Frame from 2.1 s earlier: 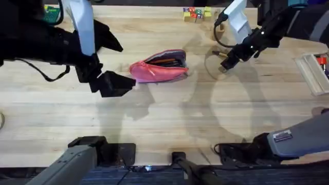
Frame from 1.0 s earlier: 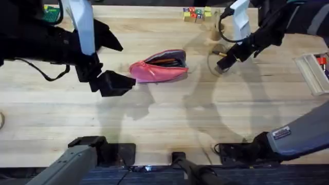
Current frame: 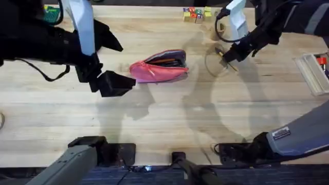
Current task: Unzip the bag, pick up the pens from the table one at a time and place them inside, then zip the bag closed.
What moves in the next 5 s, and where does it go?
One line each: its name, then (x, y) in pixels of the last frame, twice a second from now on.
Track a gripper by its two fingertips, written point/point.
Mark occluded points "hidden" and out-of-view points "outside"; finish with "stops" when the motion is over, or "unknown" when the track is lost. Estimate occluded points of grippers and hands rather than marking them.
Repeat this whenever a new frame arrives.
yellow and black pen: (226, 60) (226, 66) (223, 70) (210, 60) hidden hidden hidden hidden hidden hidden hidden
robot's left gripper: (123, 50)/(135, 78) (123, 50)/(135, 78) (123, 50)/(135, 78) (123, 50)/(135, 78) (123, 50)/(135, 78) (123, 50)/(135, 78) (123, 50)/(135, 78) (123, 50)/(135, 78) (123, 50)/(135, 78) (123, 50)/(135, 78) (115, 49)/(130, 78)
robot's right gripper: (224, 60)/(224, 59) (224, 64)/(224, 64) (223, 75)/(223, 75) (216, 63)/(216, 63) (191, 56)/(191, 56) (177, 61)/(177, 61) (162, 64)/(162, 64) (161, 65)/(161, 65) (164, 71)/(156, 48) (164, 71)/(157, 47) (164, 54)/(169, 23)

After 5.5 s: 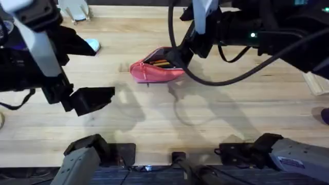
robot's left gripper: (96, 54)/(113, 86) (101, 57)/(112, 86) (112, 68)/(118, 94) stops
robot's right gripper: (164, 47)/(180, 19) (164, 47)/(182, 21) (164, 51)/(186, 36) (146, 66)/(171, 60) (145, 65)/(173, 68) (145, 64)/(173, 68) (141, 66)/(168, 73) (135, 69)/(159, 76) (128, 66)/(151, 74) (130, 67)/(147, 73) (139, 66)/(145, 69)

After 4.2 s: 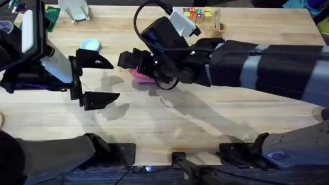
robot's left gripper: (113, 68)/(119, 92) (113, 68)/(119, 92) (113, 68)/(119, 92) (113, 68)/(119, 92) (113, 68)/(119, 92) (113, 67)/(118, 92) (111, 59)/(118, 84) (121, 46)/(129, 71) (131, 54)/(137, 73) (139, 62)/(140, 67) (140, 65)/(140, 65)
robot's right gripper: (126, 66)/(149, 74) (134, 67)/(146, 71) (142, 67)/(142, 67) (142, 67)/(142, 67) (140, 60)/(140, 60) (140, 57)/(140, 57) (140, 57)/(140, 57) (140, 57)/(140, 57) (140, 57)/(140, 57) (140, 57)/(140, 57) (150, 59)/(150, 59)

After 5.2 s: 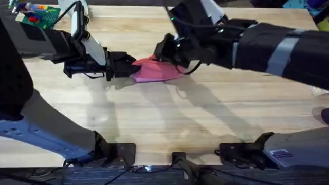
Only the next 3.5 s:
robot's left gripper: (140, 65)/(140, 65) (140, 65)/(140, 65) (142, 65)/(142, 65) (142, 65)/(142, 65) (141, 65)/(141, 65) (141, 65)/(141, 65) (138, 56)/(143, 74) (132, 58)/(136, 75)
robot's right gripper: (161, 55)/(161, 55) (188, 53)/(188, 53) (203, 50)/(203, 50) (204, 62)/(204, 62) (219, 54)/(221, 55) (219, 32)/(243, 39) (219, 38)/(244, 44) (219, 39)/(244, 43)

